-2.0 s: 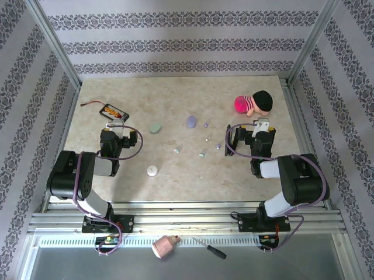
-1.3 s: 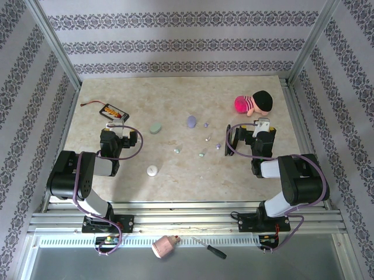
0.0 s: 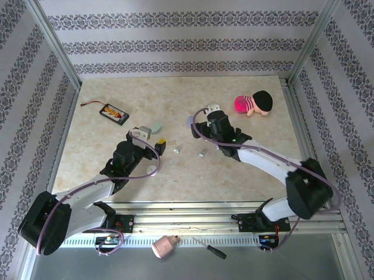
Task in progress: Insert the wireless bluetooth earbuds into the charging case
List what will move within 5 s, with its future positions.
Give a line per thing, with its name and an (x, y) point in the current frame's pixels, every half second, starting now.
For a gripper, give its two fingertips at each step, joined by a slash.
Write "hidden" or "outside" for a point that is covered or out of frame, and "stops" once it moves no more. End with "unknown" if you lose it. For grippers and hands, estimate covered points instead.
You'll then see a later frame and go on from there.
purple charging case: (191, 121) hidden hidden hidden hidden hidden (193, 134) (186, 147) (180, 155) stops
robot's left gripper: (143, 130)/(162, 138) (141, 136)/(161, 143) (141, 137)/(160, 143) (142, 139)/(161, 145) (143, 140)/(162, 146) (144, 136)/(163, 144) (160, 137)/(174, 152) (177, 148)/(181, 166) (180, 155)/(181, 167) stops
robot's right gripper: (197, 124)/(217, 119) (185, 121)/(200, 119) (186, 125)/(197, 124) (190, 123)/(198, 123) (189, 123)/(196, 122) (190, 128)/(196, 126) (194, 138)/(197, 133) (188, 154)/(189, 149) (184, 159)/(185, 154) stops

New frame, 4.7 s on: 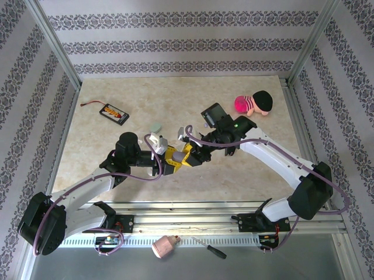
robot's right gripper: (183, 162)/(184, 156) (183, 162)/(183, 156) (184, 160)/(184, 155) (184, 160)/(184, 154) (184, 160)/(184, 155) (184, 160)/(184, 155) (184, 161)/(184, 156) (185, 159)/(186, 148) (187, 153)/(190, 139) (200, 136)/(208, 123) (215, 123)/(229, 122)

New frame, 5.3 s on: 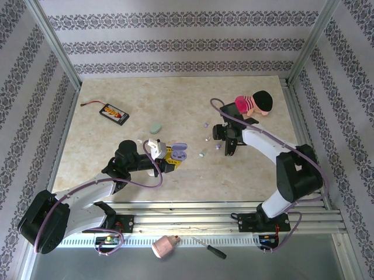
robot's right gripper: (217, 134)/(227, 134) (214, 142)/(220, 142) (215, 147)/(221, 147) (212, 144)/(218, 144) (215, 145)/(220, 143) (215, 144)/(219, 142) (215, 145)/(218, 143) (215, 145)/(219, 143) (216, 147)/(220, 145) (217, 147)/(219, 146) (210, 148)/(213, 148)

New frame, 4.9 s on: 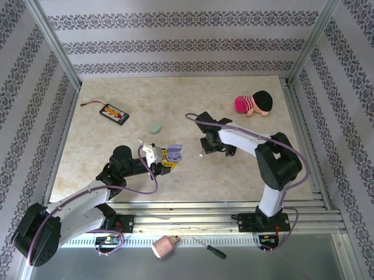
robot's right gripper: (212, 148)/(214, 148) (205, 150)/(208, 151) (198, 144)/(200, 144) (187, 154)/(188, 154) (184, 156)/(186, 156) (183, 157)/(186, 156) (184, 156)/(190, 152) (209, 133)/(217, 133) (205, 123)/(214, 124) (198, 117)/(207, 118) (198, 120)/(206, 121)

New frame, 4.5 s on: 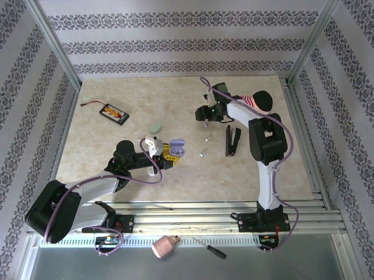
robot's right gripper: (198, 117)/(207, 118) (198, 120)/(206, 121) (200, 129)/(207, 130) (202, 125)/(207, 126) (201, 124)/(207, 126) (201, 125)/(207, 127) (200, 120)/(206, 123) (201, 123)/(205, 124) (201, 124)/(204, 125) stops

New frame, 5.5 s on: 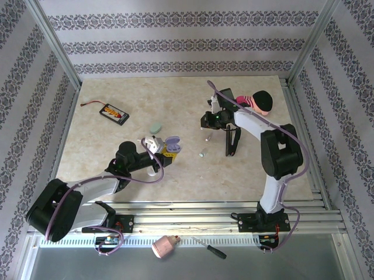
purple charging case: (172, 145) (173, 142) (173, 139) (174, 136) (174, 136) (174, 135) (174, 136) (174, 136) (174, 136) (177, 136) (180, 134)
purple earbud: (177, 149) hidden hidden hidden hidden hidden hidden hidden (179, 141) (181, 139) (184, 136)
purple earbud: (202, 128) hidden hidden hidden hidden (171, 138) hidden hidden (172, 139) (174, 138) (177, 135)
robot's left gripper: (172, 148)/(175, 153) (171, 143)/(175, 148) (172, 140)/(176, 145) (172, 139)/(176, 144) (173, 138)/(177, 143) (174, 138)/(178, 143) (174, 139)/(178, 143) (174, 138)/(178, 143) (174, 137)/(178, 142) (176, 139)/(180, 145) (179, 133)/(182, 139)
robot's right gripper: (202, 125)/(204, 125) (189, 129)/(192, 129) (177, 135)/(180, 135) (176, 134)/(179, 133) (173, 134)/(176, 133) (172, 135)/(175, 134) (171, 136)/(174, 135) (170, 138)/(176, 137) (172, 137)/(182, 134) (175, 124)/(189, 124) (180, 125)/(195, 126)

